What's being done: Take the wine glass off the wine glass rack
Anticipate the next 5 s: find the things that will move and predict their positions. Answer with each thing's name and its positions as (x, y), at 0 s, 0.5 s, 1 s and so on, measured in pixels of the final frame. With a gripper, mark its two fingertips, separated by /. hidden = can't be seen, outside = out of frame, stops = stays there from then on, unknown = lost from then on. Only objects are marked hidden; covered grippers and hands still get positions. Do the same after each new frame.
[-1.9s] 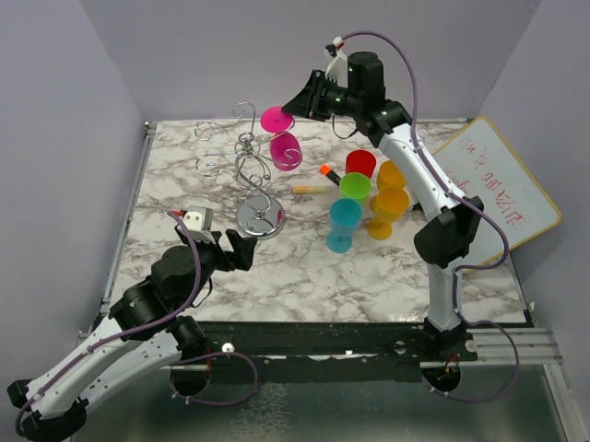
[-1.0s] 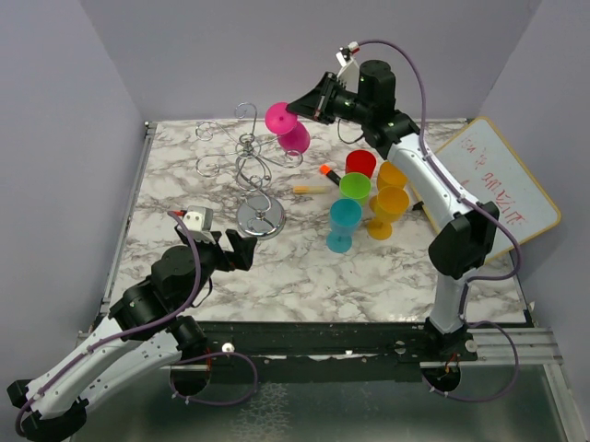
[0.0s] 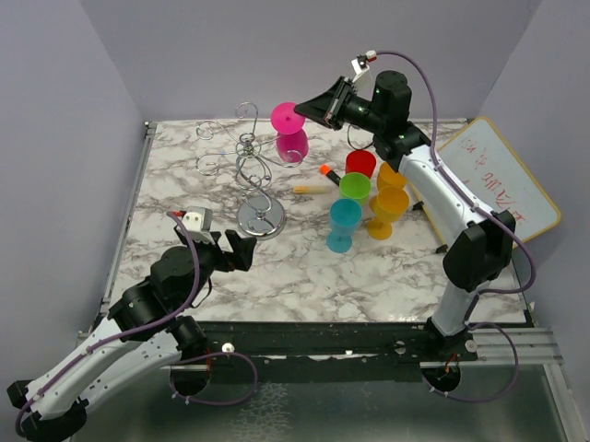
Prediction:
pink wine glass: (290, 135) (286, 136) (276, 135) (272, 130) (282, 123) (302, 118) (324, 129) (340, 158) (338, 201) (319, 233) (305, 243)
robot's left gripper: (221, 232)/(254, 237) (219, 232)/(252, 237) (220, 232)/(253, 237) (220, 233)/(253, 238) (224, 236)/(257, 243) (226, 237)/(258, 243) (233, 232)/(264, 243) (242, 230)/(272, 242) (274, 227)/(294, 243) (295, 233)/(305, 251) (298, 256)/(301, 260)
robot's right gripper: (296, 110)/(296, 110) (291, 111)/(291, 111) (279, 109)/(279, 109) (276, 102)/(276, 103) (287, 96)/(287, 96) (309, 90)/(309, 90) (327, 104)/(327, 104) (352, 141)/(352, 141) (349, 197)/(349, 197) (313, 236)/(313, 236) (306, 239)/(306, 239)

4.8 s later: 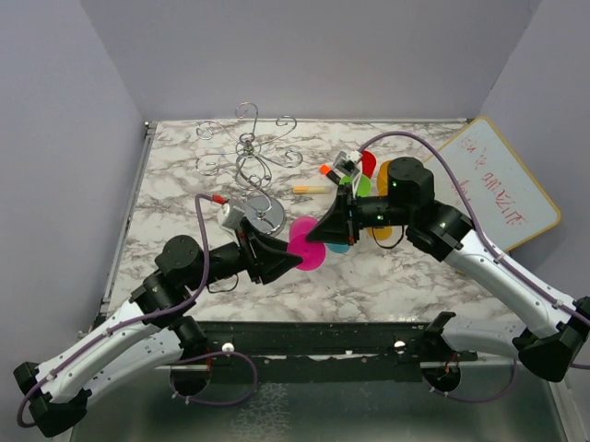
pink wine glass: (306, 242) (304, 246) (302, 249) (301, 250) (299, 246) (299, 249) (301, 252) (296, 241) (297, 247) (301, 255) (305, 267)
robot's left gripper: (296, 247)/(302, 256) (301, 258)/(303, 260) (288, 257)/(293, 263) (285, 251)/(293, 263) (293, 260)/(294, 261) (286, 251)/(292, 261) (291, 251)/(298, 260) (297, 262)/(297, 262) (291, 285)/(291, 285) (289, 297)/(289, 297) (284, 312)/(284, 312)
robot's right gripper: (307, 236)/(307, 236) (303, 243)/(303, 243) (301, 243)/(301, 243) (304, 245)/(304, 245) (303, 244)/(303, 244) (303, 244)/(303, 244) (307, 247)/(307, 247) (306, 248)/(307, 244) (314, 229)/(323, 218) (324, 215)/(331, 206) (317, 227)/(317, 221)

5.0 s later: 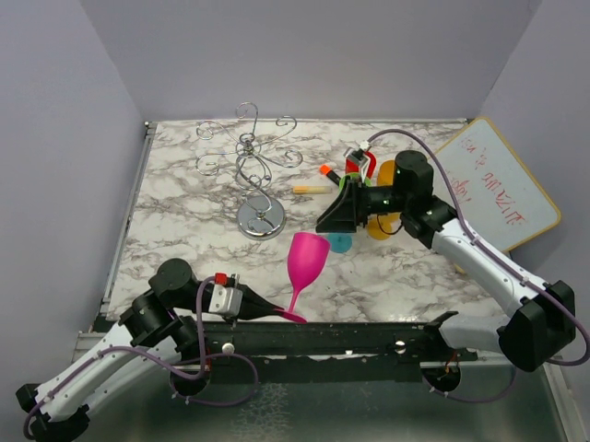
pink wine glass: (305, 267) (313, 266) (319, 266) (324, 266) (324, 265) (324, 265) (324, 262) (327, 255) (331, 262) (342, 249) (362, 247)
robot's left gripper: (284, 312)/(284, 312) (288, 311)/(288, 311) (293, 310)/(293, 310) (295, 307)/(295, 307) (294, 305)/(294, 305) (294, 296)/(291, 307) (289, 282)/(286, 311) (262, 243)/(282, 276) (247, 234)/(274, 257) stops
robot's right gripper: (317, 227)/(317, 222) (324, 240)/(322, 238) (328, 243)/(326, 242) (329, 249)/(328, 248) (329, 248)/(328, 248) (328, 248)/(328, 248) (326, 247)/(326, 247) (328, 240)/(328, 240) (326, 254)/(326, 254) (336, 245)/(337, 245) (355, 248)/(356, 248)

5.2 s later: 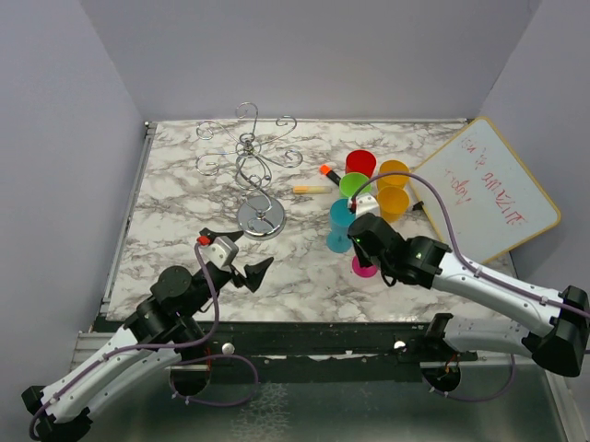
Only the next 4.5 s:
pink wine glass: (370, 246) (378, 237) stops
robot's left gripper: (244, 232)/(272, 256) (243, 234)/(271, 258) (240, 234)/(269, 256) (240, 234)/(269, 256) (240, 234)/(269, 256) (232, 230)/(263, 245) (230, 222)/(265, 232) (192, 221)/(227, 218) (149, 190)/(184, 179) (160, 186)/(196, 180)
robot's right gripper: (359, 245)/(360, 245) (367, 233)/(368, 232) (366, 231)/(368, 230) (366, 229)/(370, 227) (367, 224)/(371, 223) (368, 213)/(376, 211) (380, 204)/(397, 201) (411, 191)/(433, 195) (418, 154)/(450, 161) (430, 152)/(466, 162)

